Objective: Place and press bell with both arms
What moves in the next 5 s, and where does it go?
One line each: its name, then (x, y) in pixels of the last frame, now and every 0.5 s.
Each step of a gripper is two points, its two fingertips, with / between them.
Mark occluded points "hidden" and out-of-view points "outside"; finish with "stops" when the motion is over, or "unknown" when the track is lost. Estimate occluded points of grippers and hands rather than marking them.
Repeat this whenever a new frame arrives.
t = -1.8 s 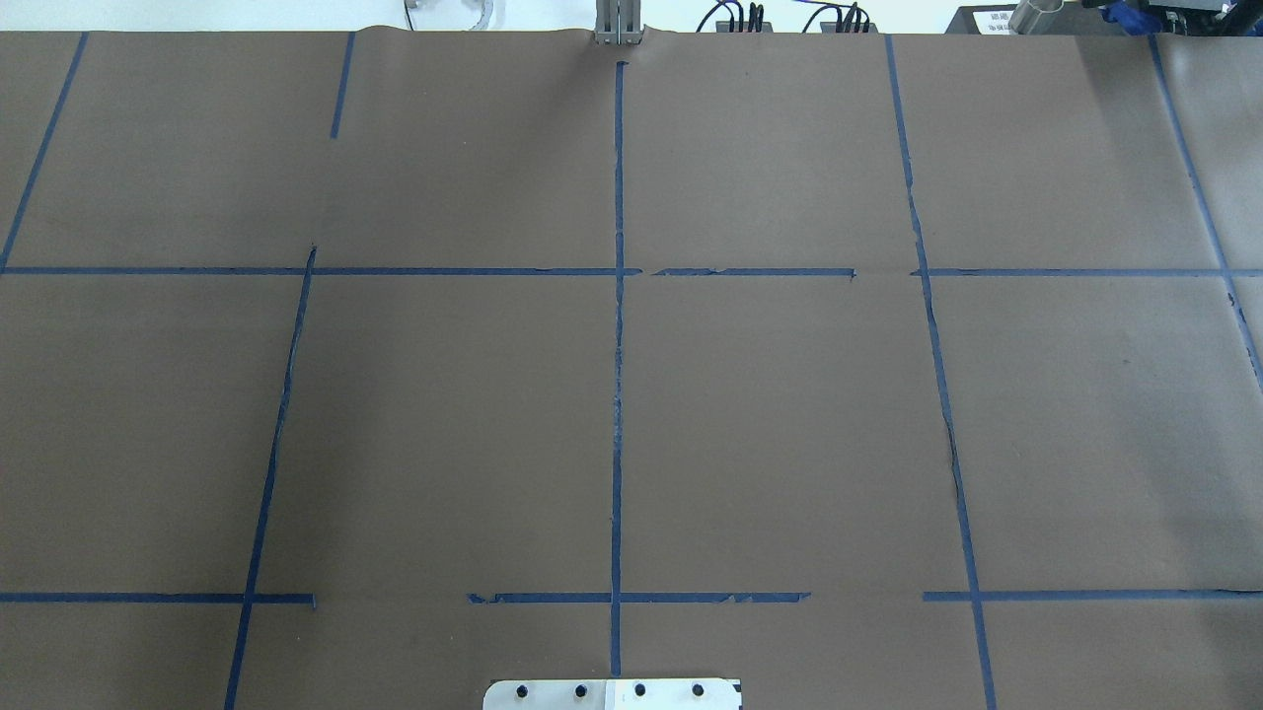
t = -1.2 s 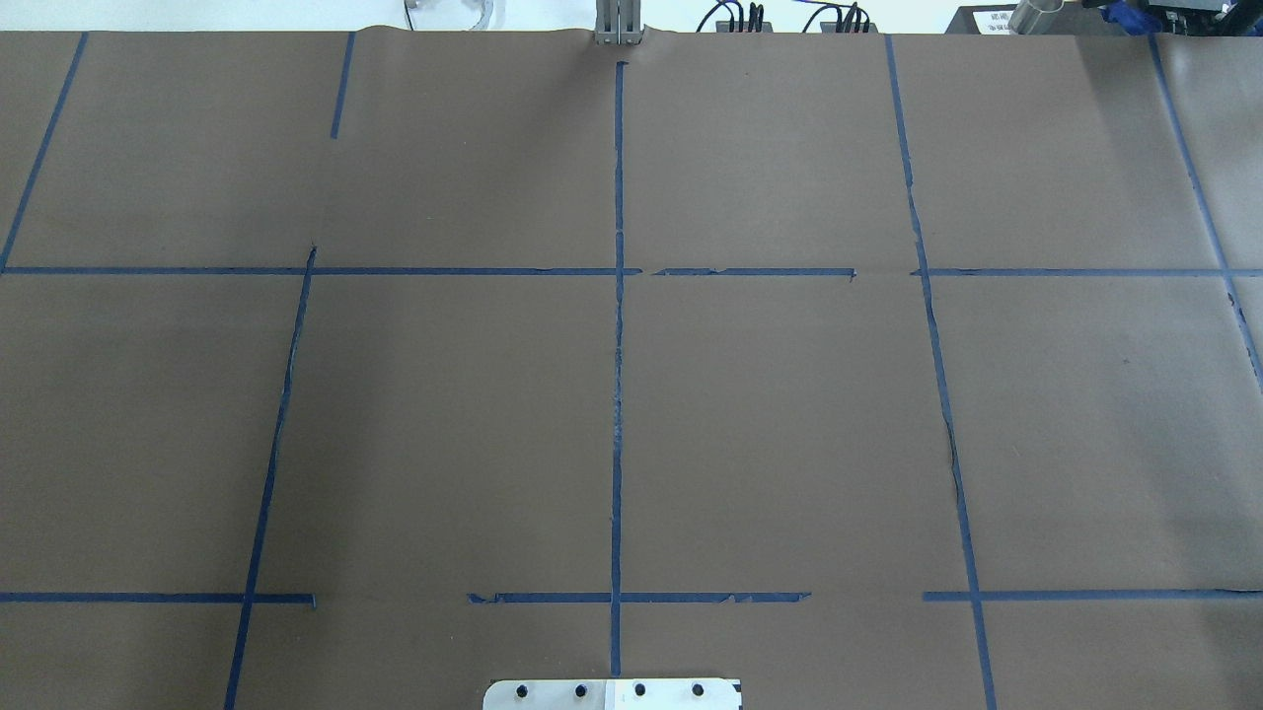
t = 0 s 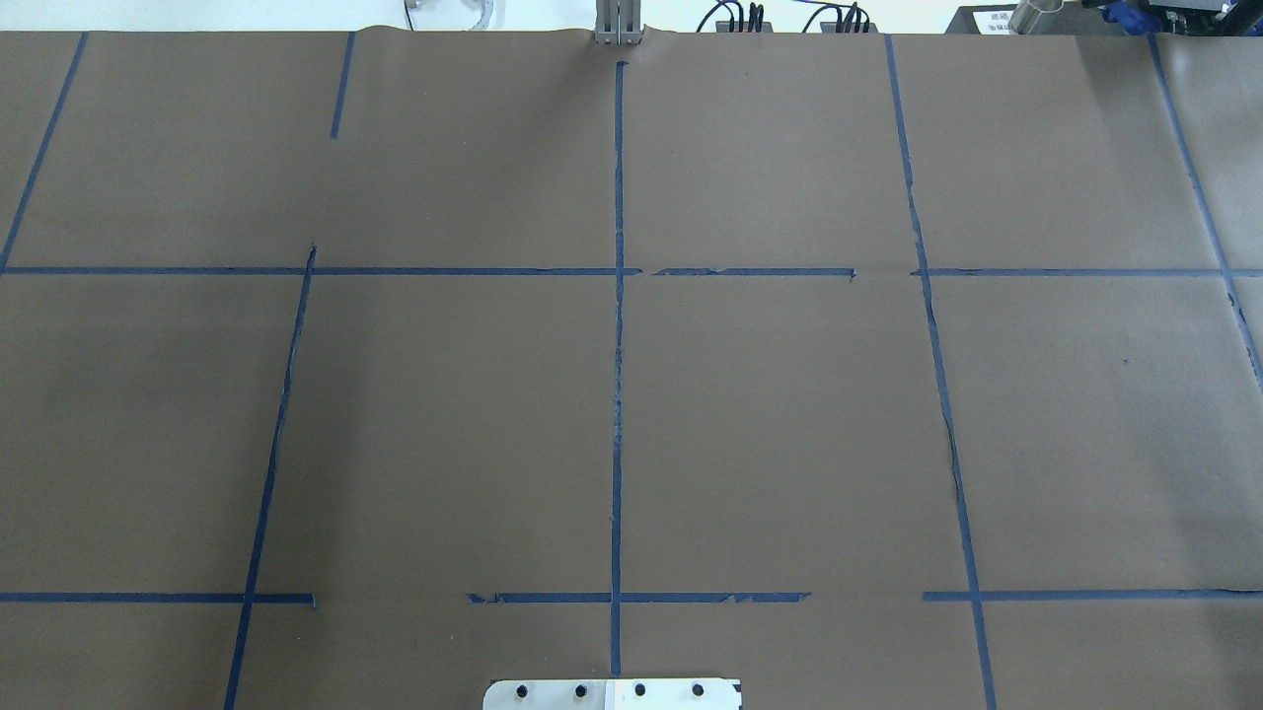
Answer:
light blue bell: hidden hidden hidden hidden hidden hidden hidden hidden hidden (211, 463) (316, 440)
robot's left gripper: outside outside outside outside outside outside outside outside outside (100, 479)/(138, 487) (309, 431)/(352, 428)

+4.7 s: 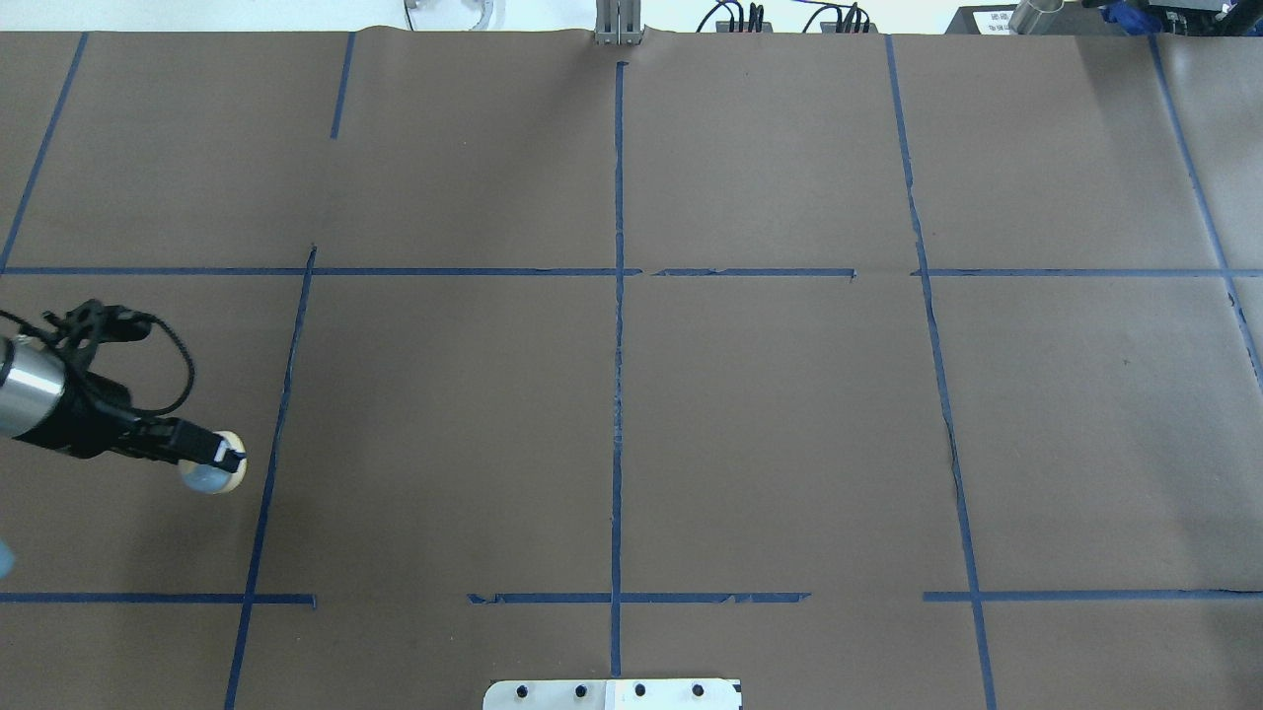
light blue bell: (211, 463) (396, 424) (568, 390) (596, 374) (625, 358) (624, 357) (618, 359) stops
robot's left gripper: (195, 460)/(233, 463) (390, 408)/(438, 402) (545, 388)/(596, 380) (598, 364)/(647, 351) (603, 358)/(652, 346) (596, 360)/(644, 347) (590, 362)/(640, 349) (589, 349)/(659, 328) (520, 306)/(593, 273) (407, 318)/(485, 295) (375, 326)/(454, 310)
robot's right gripper: outside outside outside outside outside outside outside outside outside (1088, 274)/(1162, 277) (761, 298)/(835, 306)

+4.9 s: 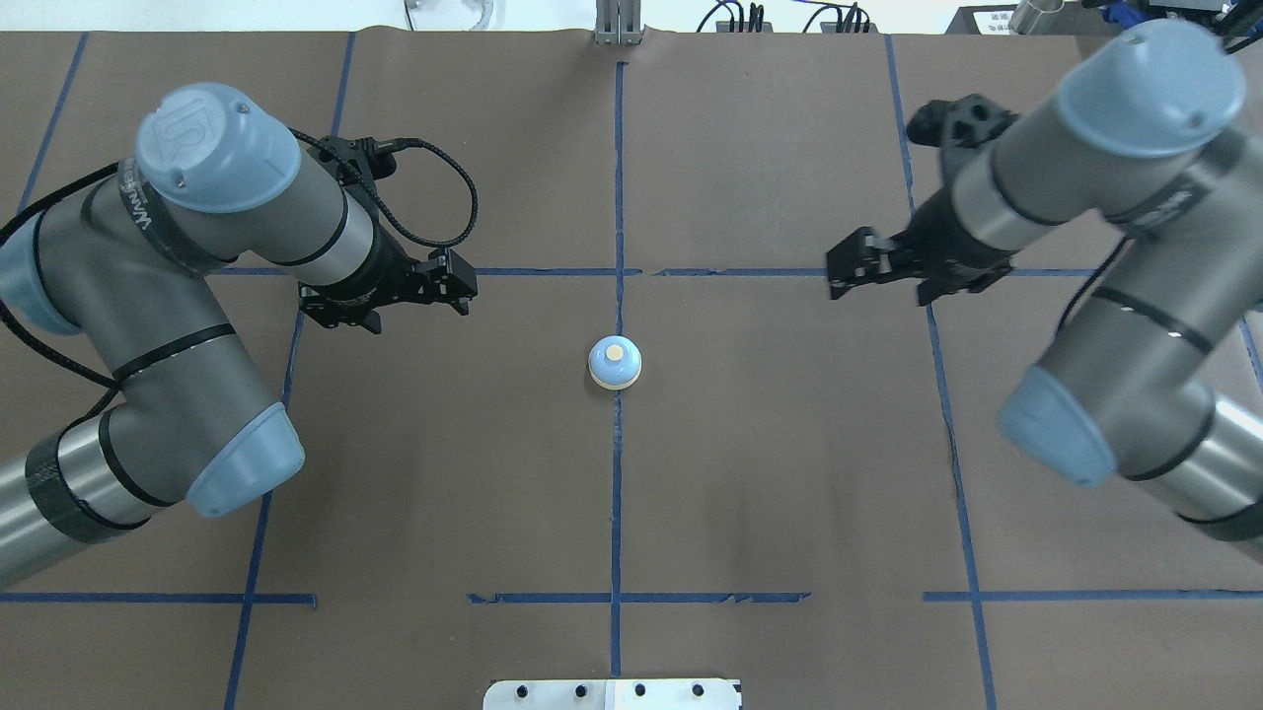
robot's left gripper: (382, 323)/(461, 307) (370, 332)/(449, 316) (380, 352)/(459, 338) (385, 360)/(464, 347) (381, 362)/(462, 348) (376, 366)/(458, 352) (376, 366)/(458, 353) (377, 366)/(459, 353) (375, 367)/(457, 354) (333, 371)/(413, 367) (221, 342)/(300, 355)
robot's right gripper: (838, 291)/(916, 297) (656, 308)/(711, 318) (616, 321)/(616, 321) (613, 328)/(613, 328) (611, 331)/(611, 331) (605, 343)/(605, 343) (610, 348)/(610, 348) (608, 350)/(608, 350) (606, 316)/(606, 316) (735, 307)/(737, 307) (899, 297)/(961, 304)

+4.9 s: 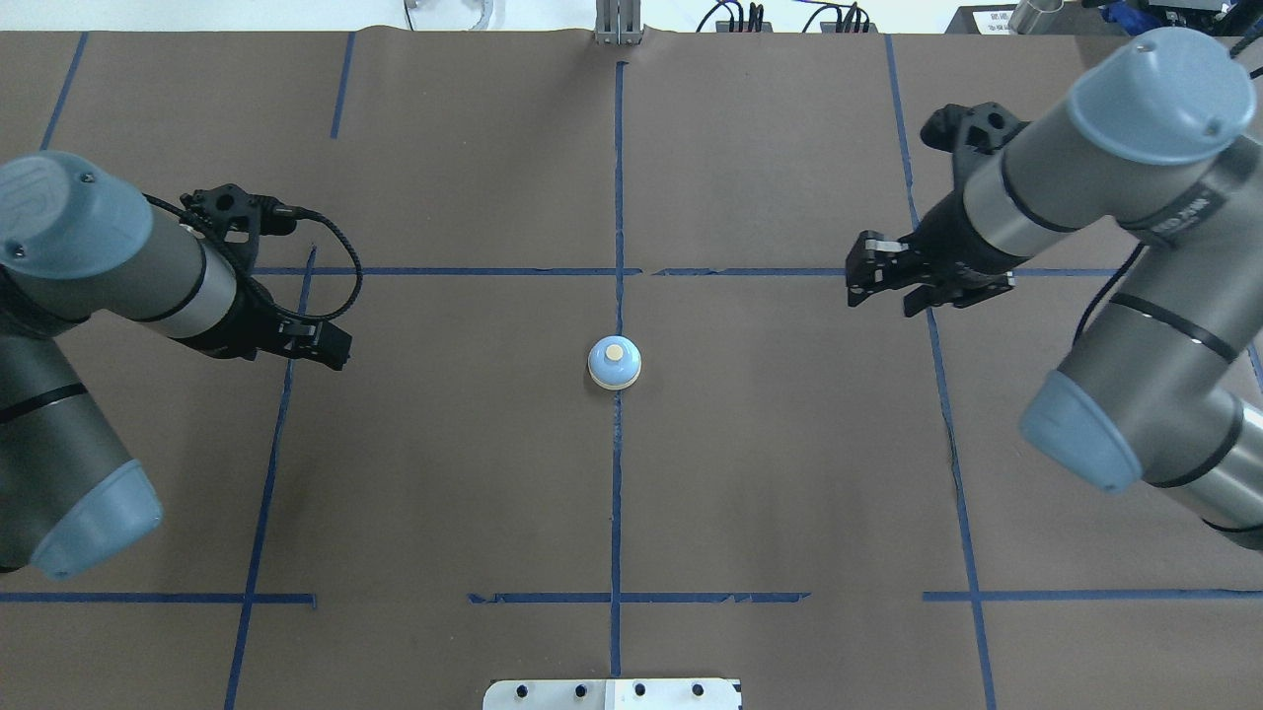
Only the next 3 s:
robot's left gripper: (260, 351)/(339, 361) (84, 309)/(165, 334) outside outside outside outside outside
robot's right gripper: (849, 302)/(895, 310) (1054, 293)/(1132, 284) (1237, 337)/outside outside outside outside outside

